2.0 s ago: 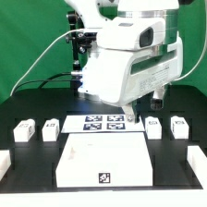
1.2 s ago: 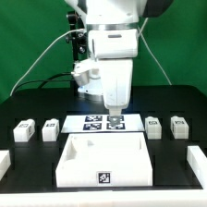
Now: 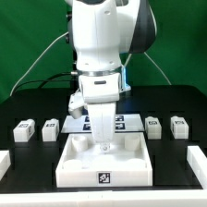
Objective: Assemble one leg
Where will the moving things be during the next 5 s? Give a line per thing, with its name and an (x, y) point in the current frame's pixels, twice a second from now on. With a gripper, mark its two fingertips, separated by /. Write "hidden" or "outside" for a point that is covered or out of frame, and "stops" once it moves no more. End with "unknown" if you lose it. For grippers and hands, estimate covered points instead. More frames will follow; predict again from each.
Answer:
white square tabletop: (105, 159) (105, 160) (107, 162) (125, 167) (153, 171) stops
gripper: (104, 148)/(102, 134) (103, 145)/(103, 140) (103, 143)/(103, 142) (114, 147)/(114, 146) (143, 152)/(143, 151) (143, 155)/(142, 149) (144, 160)/(140, 145) (143, 160)/(140, 144) (160, 139)/(171, 127) (171, 134)/(195, 124) (180, 127)/outside

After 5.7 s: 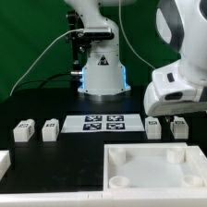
white table leg with marker tags: (180, 127) (180, 127) (180, 127) (182, 127) (184, 125) (182, 117) (180, 98) (182, 97) (186, 101) (189, 109) (190, 134)
gripper: (174, 122)/(203, 118) (172, 122)/(200, 119) (172, 126)/(199, 122) (177, 126)/(194, 124) (180, 126)/(192, 124) (177, 118)/(189, 115) (169, 96)/(183, 93) (167, 94)/(183, 91) (178, 99)/(196, 96) (177, 100)/(195, 97) (177, 129)/(197, 125)

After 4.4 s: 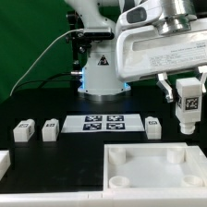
white table leg with marker tags: (189, 104) (189, 129) (196, 151) (195, 154) (192, 156) (189, 158) (191, 159) stops
gripper: (178, 100)/(195, 97) (172, 122)/(192, 118) (184, 145)/(203, 141) (183, 148)/(201, 144) (182, 150)/(200, 147) (177, 152)/(196, 150) (182, 153)/(201, 151) (177, 155)/(205, 152) (170, 156)/outside (170, 148)/outside (166, 133)/outside

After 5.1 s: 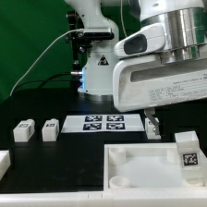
white table leg with marker tags: (190, 159) (190, 159) (192, 159) (193, 159) (193, 159) (191, 159) (190, 159) (191, 159) (191, 159) (193, 160) (194, 160)
gripper: (166, 134)/outside (168, 149)/outside (178, 150)/outside (187, 147)/outside (185, 150)/(198, 157) (190, 148)/(197, 158) (182, 144)/outside (171, 150)/outside (180, 151)/(202, 153) (185, 150)/(200, 156) (190, 150)/(194, 160)

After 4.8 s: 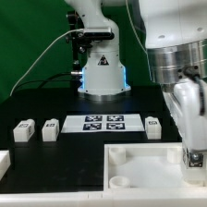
gripper: (190, 150)/(196, 158) (187, 148)/(197, 164) (174, 152)/outside (168, 154)/outside (181, 153)/(200, 156) (190, 153)/(199, 162) (188, 149)/(203, 165) (179, 147)/outside (171, 154)/outside (183, 152)/(203, 154) (182, 151)/(193, 159)

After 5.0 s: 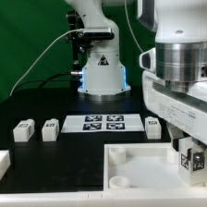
gripper: (182, 151)/(193, 159) (181, 150)/(188, 160) (180, 148)/outside (172, 154)/outside (185, 154)/outside (179, 153)/(195, 160) (183, 150)/(185, 158) (179, 147)/outside (171, 152)/outside (173, 156)/(205, 158) (180, 156)/(199, 160)

